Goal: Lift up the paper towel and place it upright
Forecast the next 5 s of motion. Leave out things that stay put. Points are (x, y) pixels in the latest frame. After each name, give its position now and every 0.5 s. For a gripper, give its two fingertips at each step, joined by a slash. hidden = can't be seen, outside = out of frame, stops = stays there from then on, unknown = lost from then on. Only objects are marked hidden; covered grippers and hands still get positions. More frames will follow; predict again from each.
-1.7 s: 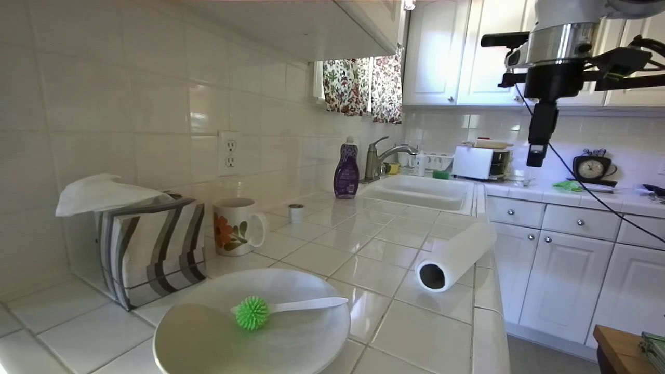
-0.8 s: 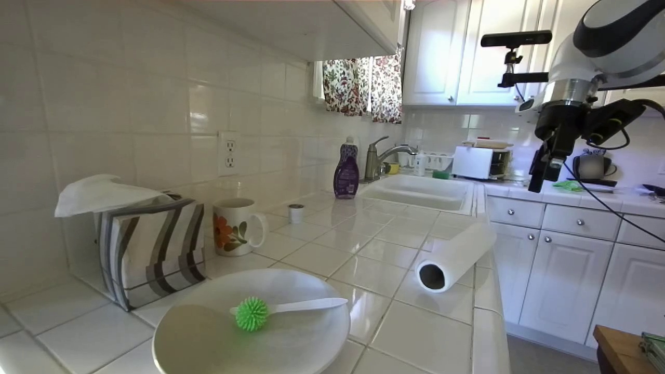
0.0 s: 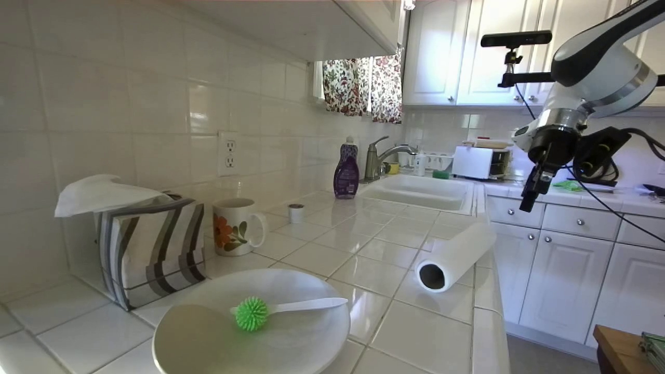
white paper towel roll: (460, 252) (460, 252) (460, 252) (460, 254) (459, 255) (458, 256) (458, 247) (461, 240) (467, 244) (474, 232) (486, 196)
gripper: (527, 212)/(540, 195) (509, 219)/(519, 201) (495, 225)/(503, 207) (487, 232)/(493, 212) (484, 238)/(490, 215) (483, 236)/(489, 213) (485, 217)/(490, 202) (488, 198)/(488, 195) (490, 199)/(490, 198) (496, 179)/(497, 178) (511, 139)/(512, 138)

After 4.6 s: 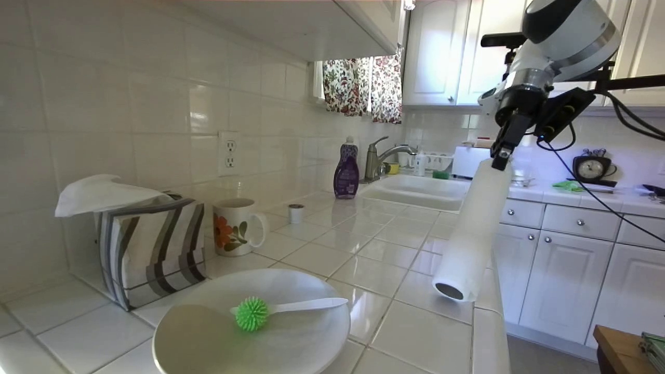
white paper towel roll: (475, 229) (488, 188) (484, 153) (472, 164) (461, 169) (456, 176) (451, 181) (445, 186) stops
gripper: (499, 172)/(499, 171) (513, 129)/(514, 128) (508, 88)/(508, 88) (484, 104)/(484, 104) (471, 112)/(472, 112) (468, 116)/(468, 116) (459, 128)/(460, 128) (454, 130)/(455, 130) (452, 131)/(456, 132) (455, 118)/(466, 118) (491, 95)/(508, 86)

